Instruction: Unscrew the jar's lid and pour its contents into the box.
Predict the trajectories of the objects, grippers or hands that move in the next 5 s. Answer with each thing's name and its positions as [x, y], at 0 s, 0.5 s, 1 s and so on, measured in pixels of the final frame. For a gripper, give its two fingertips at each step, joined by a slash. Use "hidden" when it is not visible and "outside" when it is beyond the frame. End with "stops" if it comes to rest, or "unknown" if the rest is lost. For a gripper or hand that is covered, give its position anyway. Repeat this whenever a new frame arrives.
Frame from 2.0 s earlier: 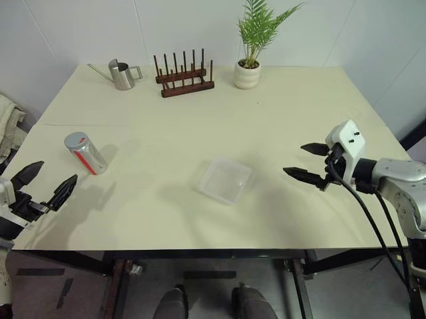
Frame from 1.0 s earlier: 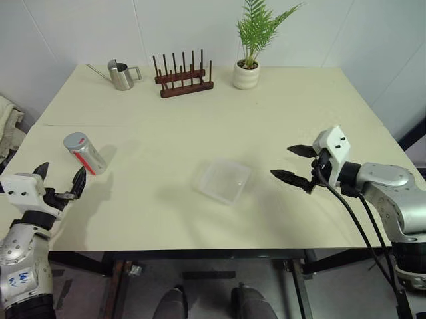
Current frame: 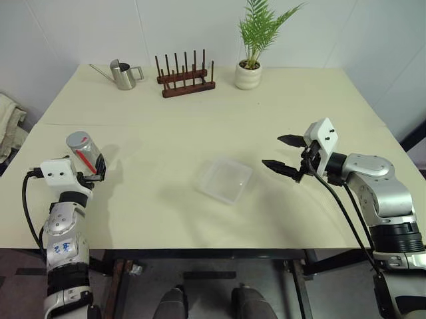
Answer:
silver jar with red stripe: [87, 155] [87, 155] [93, 152] [149, 141] [191, 149] [202, 157] [202, 157] [202, 161] [201, 171] stops
gray lid with red mark: [76, 140] [76, 140] [84, 138] [144, 126] [190, 132] [201, 139] [202, 139] [202, 143] [201, 154] [199, 154] [197, 150]
left gripper: [69, 155]/[101, 154] [72, 146]/[105, 144] [77, 143]/[101, 141] [137, 131]/[160, 135] [186, 135]/[203, 149] [198, 143]/[212, 159] [199, 142]/[213, 159] [200, 146]/[212, 164] [201, 156]/[210, 176] [200, 154]/[209, 177] [198, 151]/[208, 175]
right gripper: [262, 161]/[277, 138] [261, 158]/[278, 136] [260, 158]/[277, 134] [230, 143]/[253, 120] [197, 135]/[225, 114] [186, 137]/[214, 119] [186, 141]/[208, 126] [186, 148]/[203, 132] [186, 163]/[198, 140] [182, 167]/[194, 139] [175, 169]/[188, 134]

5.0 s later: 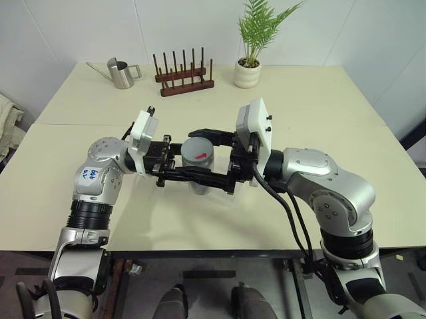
right gripper: [175, 169]/[188, 134] [167, 159]/[182, 125] [174, 157]/[188, 124] [216, 149]/[233, 120] [224, 144]/[242, 116] [174, 164]/[188, 132] [166, 165]/[177, 132] [175, 163]/[186, 131] [208, 163]/[218, 131] [228, 164]/[240, 134] [196, 138]/[211, 106]

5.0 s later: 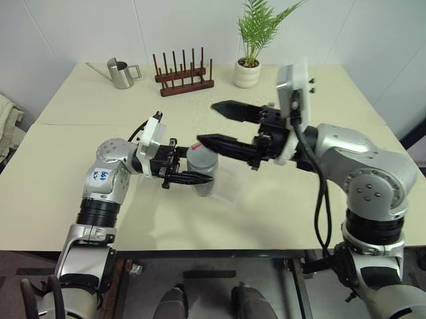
right gripper: [196, 138]/[211, 106] [188, 148]/[202, 117] [180, 159]/[193, 128] [186, 164]/[198, 133] [193, 167]/[206, 135] [196, 167]/[209, 135] [194, 167]/[207, 135] [192, 166]/[204, 134] [192, 165]/[204, 135] [193, 164]/[204, 136] [194, 162]/[203, 137]

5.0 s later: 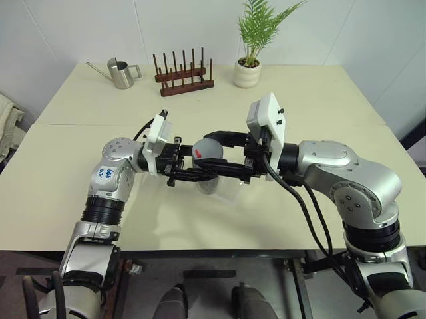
silver jar with red stripe: [208, 169] [208, 175] [184, 138] [182, 123] [196, 122] [223, 129] [242, 130] [223, 126] [202, 125] [184, 132] [186, 147]
gray lid with red mark: [207, 151] [225, 119] [294, 136] [301, 173] [302, 181] stops
small brown pellet: hidden hidden hidden hidden hidden hidden [240, 163] [239, 170] [239, 175] stops
left gripper: [208, 152]/[218, 175] [210, 159]/[218, 181] [184, 124]/[196, 141] [179, 108]/[194, 126] [199, 108]/[205, 128] [233, 125]/[233, 137] [247, 133]/[255, 139] [225, 120]/[236, 132] [196, 112]/[214, 123] [177, 120]/[195, 128] [179, 135]/[198, 145]
right gripper: [194, 162]/[203, 137] [211, 130]/[222, 104] [280, 142]/[295, 127] [288, 175]/[304, 166] [292, 193]/[312, 176] [297, 201]/[316, 179] [297, 201]/[317, 178] [295, 197]/[313, 173] [290, 194]/[305, 170] [287, 193]/[298, 167] [284, 196]/[295, 171]

